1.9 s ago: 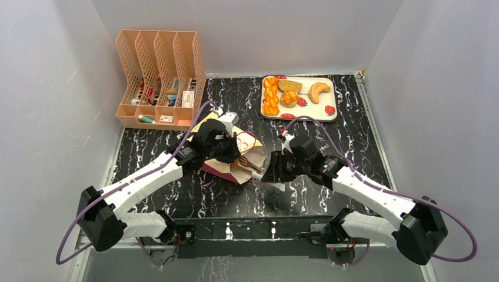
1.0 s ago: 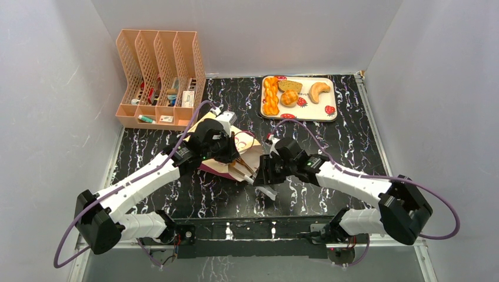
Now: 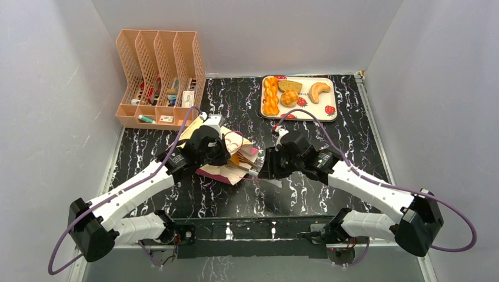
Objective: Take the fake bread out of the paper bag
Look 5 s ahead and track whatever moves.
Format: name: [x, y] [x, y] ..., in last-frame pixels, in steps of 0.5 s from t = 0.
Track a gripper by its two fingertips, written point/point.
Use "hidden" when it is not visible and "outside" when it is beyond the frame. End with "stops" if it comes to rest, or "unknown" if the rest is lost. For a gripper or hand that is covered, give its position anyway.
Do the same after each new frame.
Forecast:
paper bag: [216, 151] [211, 151] [207, 150] [203, 150] [202, 150] [202, 150] [202, 150] [202, 149] [203, 149] [205, 149] [208, 150]
long orange bread loaf: [231, 157] [235, 155] [238, 154] [243, 152] [249, 152] [257, 152] [267, 143] [281, 123] [290, 99] [296, 79] [304, 74]
white-handled tongs: [255, 171] [260, 171] [266, 171] [272, 172] [279, 173] [288, 173] [298, 167] [305, 151] [305, 130] [303, 110] [307, 102]
robot's right gripper: [259, 176]/[264, 175] [267, 179]/[272, 178] [272, 179]/[278, 179] [277, 179]/[283, 178] [282, 179]/[288, 178] [291, 179]/[297, 179] [302, 179]/[307, 179] [308, 170]/[314, 170] [310, 147]/[317, 148] [304, 124]/[311, 125] [307, 108]/[314, 109]

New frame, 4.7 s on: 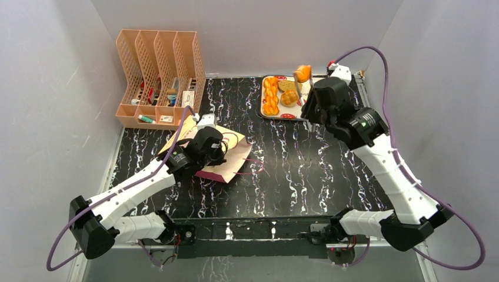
paper bag: [207, 150] [209, 150] [211, 151] [212, 151] [215, 151] stops
long orange bread loaf: [303, 73] [305, 75] [307, 76] [306, 88] [306, 97] stops
white-handled tongs: [306, 103] [308, 101] [310, 99] [310, 110] [309, 122] [309, 125] [309, 126] [309, 127] [310, 131] [312, 135] [313, 139]
robot's left gripper: [223, 154]/[223, 154] [224, 153]/[224, 153] [225, 154]/[225, 154] [225, 155]/[225, 155] [228, 153]/[228, 153] [229, 152]/[229, 152] stops
robot's right gripper: [304, 108]/[311, 110] [309, 112]/[315, 114] [309, 102]/[314, 104] [309, 116]/[314, 118] [310, 128]/[315, 131] [310, 131]/[315, 134] [310, 132]/[315, 135] [310, 134]/[316, 137] [311, 135]/[317, 138] [313, 135]/[318, 138] [314, 144]/[319, 146]

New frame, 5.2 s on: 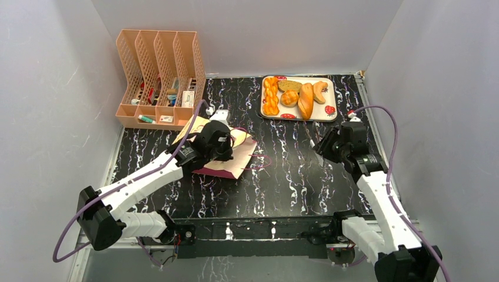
paper bag: [217, 149] [217, 155] [223, 160] [218, 160] [218, 156] [221, 152] [228, 150] [236, 148] [244, 147] stops
white-handled tongs: [315, 143] [313, 159] [309, 163] [303, 169] [300, 172] [297, 173] [289, 174] [278, 175] [267, 176] [261, 176] [259, 175]
robot's left gripper: [231, 151]/[231, 151] [232, 160]/[232, 160] [231, 164]/[231, 164] [225, 168]/[225, 168] [236, 164]/[236, 164] [241, 156]/[241, 156] [250, 150]/[250, 150] [258, 146]/[258, 146] [257, 148]/[257, 148] [253, 148]/[253, 148] [253, 149]/[253, 149]
robot's right gripper: [315, 147]/[319, 149] [314, 161]/[318, 163] [311, 166]/[315, 167] [308, 177]/[312, 178] [306, 179]/[310, 180] [304, 178]/[307, 179] [301, 177]/[304, 178] [292, 174]/[295, 175] [267, 183]/[271, 183] [265, 180]/[268, 181] [261, 181]/[266, 182]

